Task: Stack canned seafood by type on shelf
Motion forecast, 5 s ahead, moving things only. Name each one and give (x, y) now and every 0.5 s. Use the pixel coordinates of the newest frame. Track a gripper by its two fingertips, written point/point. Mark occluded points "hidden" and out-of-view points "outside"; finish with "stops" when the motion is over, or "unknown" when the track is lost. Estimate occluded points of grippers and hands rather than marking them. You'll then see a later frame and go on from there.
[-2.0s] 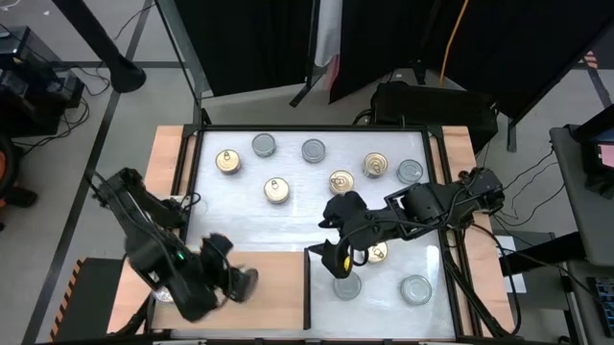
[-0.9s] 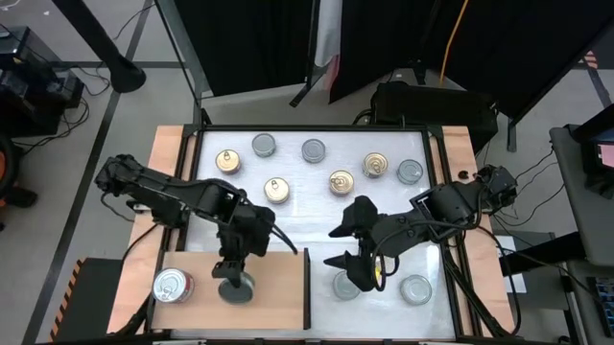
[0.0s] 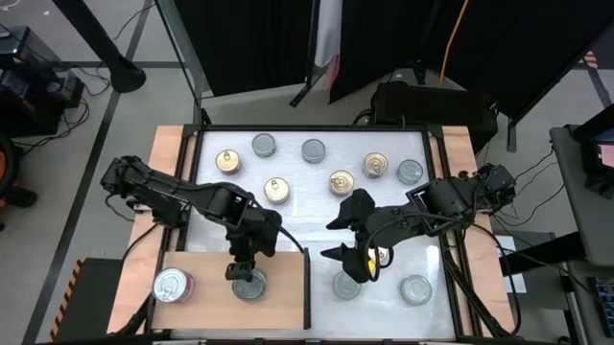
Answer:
robot's left gripper: (251, 271)/(249, 281) (253, 262)/(251, 276) (247, 272)/(246, 281) (250, 260)/(251, 266) (245, 241)/(248, 248) (233, 157)/(238, 162) (224, 133)/(229, 139) (225, 130)/(230, 135) (222, 145)/(226, 150) (212, 195)/(218, 201) (211, 217)/(214, 223)
robot's right gripper: (322, 253)/(327, 229) (324, 253)/(328, 228) (326, 253)/(331, 228) (328, 247)/(332, 222) (340, 235)/(345, 211) (341, 152)/(345, 145) (370, 152)/(371, 151) (365, 223)/(365, 223) (351, 215)/(351, 215) (327, 189)/(330, 188) (332, 183)/(337, 179)

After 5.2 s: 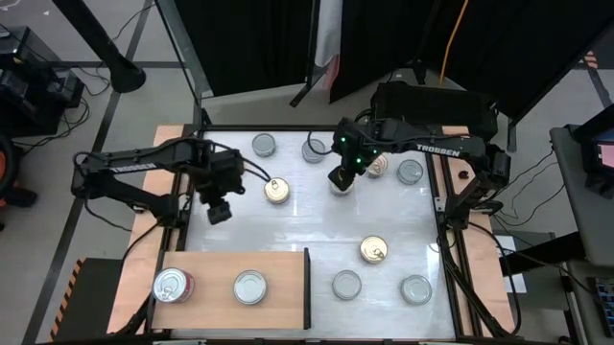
robot's left gripper: (223, 213)/(225, 220) (244, 180)/(251, 185) (254, 172)/(261, 176) (257, 170)/(263, 174) (256, 167)/(262, 170) (256, 167)/(263, 170) (256, 167)/(263, 170) (255, 165)/(262, 168) (255, 165)/(262, 168) (258, 162)/(265, 166) (261, 172)/(268, 175)
robot's right gripper: (336, 183)/(342, 177) (346, 170)/(353, 164) (370, 178)/(378, 174) (373, 174)/(381, 170) (373, 170)/(375, 169) (377, 170)/(377, 170) (381, 176)/(381, 176) (380, 178)/(380, 178) (382, 178)/(383, 178) (376, 168)/(378, 151) (374, 171)/(369, 151)

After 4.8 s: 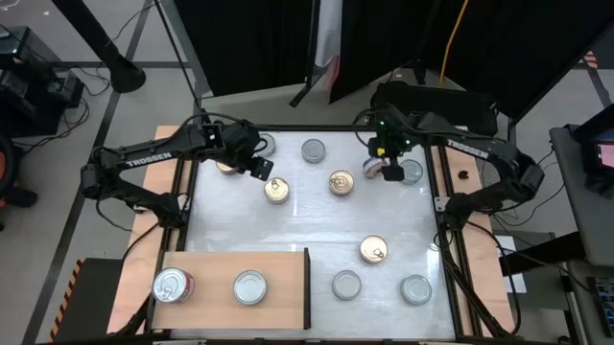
gold pull-tab can: (375, 167) (374, 169) (359, 166) (343, 163) (316, 200) (281, 263) (277, 276) (284, 277) (288, 273) stops
robot's left gripper: (260, 168)/(267, 171) (262, 176)/(269, 179) (262, 174)/(268, 179) (263, 178)/(267, 183) (242, 172)/(244, 178) (234, 173)/(236, 178) (232, 189)/(231, 195) (234, 184)/(234, 190) stops
robot's right gripper: (377, 172)/(374, 150) (373, 176)/(369, 158) (380, 174)/(379, 165) (349, 153)/(352, 150) (304, 218)/(307, 214) (275, 275)/(278, 272) (278, 282)/(281, 281) (284, 276)/(291, 277) (286, 272)/(293, 273) (287, 272)/(298, 273) (285, 277)/(299, 277)

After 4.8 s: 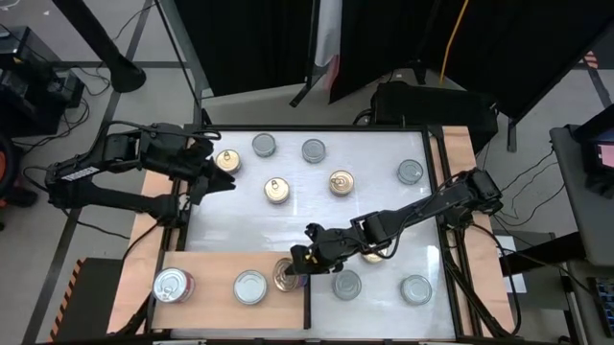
gold pull-tab can: (290, 274) (287, 276) (285, 278) (283, 279) (283, 279) (283, 279) (283, 279) (283, 279) (282, 284) stops
robot's left gripper: (234, 180)/(235, 187) (235, 177)/(236, 183) (235, 175)/(236, 182) (235, 172)/(237, 179) (236, 172)/(238, 179) (240, 173)/(242, 180) (241, 173)/(243, 180) (241, 173)/(243, 181) (241, 172)/(243, 180) (230, 167)/(235, 172) (234, 168)/(238, 170)
robot's right gripper: (285, 275)/(299, 275) (289, 281)/(304, 279) (295, 291)/(311, 288) (283, 255)/(292, 254) (289, 257)/(290, 256) (290, 263)/(290, 263) (290, 266)/(290, 266) (290, 259)/(290, 259) (294, 269)/(294, 269) (300, 267)/(300, 267) (318, 206)/(318, 206)

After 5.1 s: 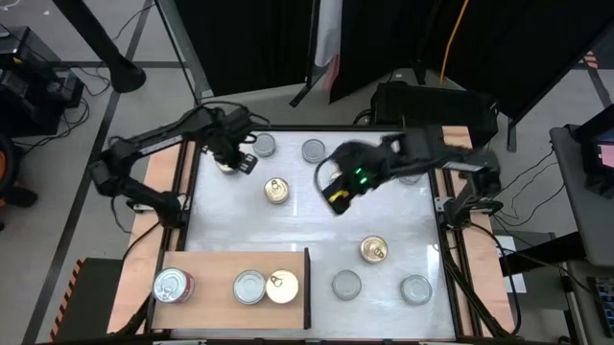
robot's left gripper: (234, 166)/(237, 167) (234, 164)/(235, 164) (231, 166)/(231, 166) (231, 174)/(232, 174) (230, 171)/(230, 171) (227, 173)/(227, 173) (228, 175)/(229, 175) (229, 179)/(229, 179) (228, 180)/(229, 181) (231, 185)/(232, 185) (234, 183)/(235, 183)
robot's right gripper: (331, 192)/(331, 192) (354, 147)/(354, 147) (347, 160)/(347, 159) (347, 159)/(347, 159) (355, 186)/(355, 186) (354, 196)/(354, 196) (347, 192)/(347, 192) (345, 194)/(345, 194) (343, 191)/(343, 191) (342, 188)/(342, 188) (344, 193)/(344, 193)

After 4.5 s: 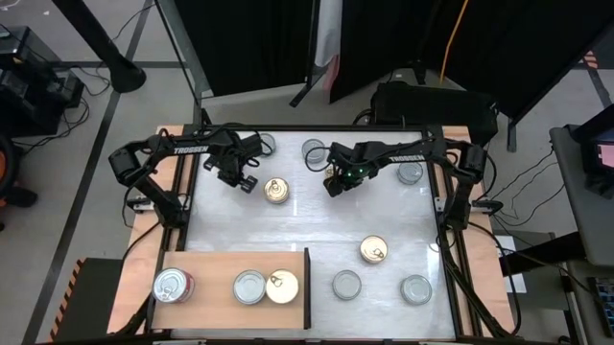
robot's left gripper: (231, 185)/(232, 185) (234, 183)/(235, 183) (237, 182)/(237, 182) (238, 182)/(239, 182) (238, 182)/(239, 182) (238, 182)/(239, 182) (240, 179)/(241, 179) (238, 170)/(239, 170) (241, 172)/(242, 172) (261, 174)/(262, 174) (267, 169)/(268, 170)
robot's right gripper: (342, 188)/(342, 188) (344, 193)/(344, 193) (333, 180)/(333, 180) (340, 182)/(340, 182) (342, 187)/(342, 187) (351, 194)/(351, 194) (345, 182)/(346, 178) (345, 179)/(339, 161) (342, 179)/(337, 163) (337, 183)/(333, 167) (337, 181)/(334, 171)

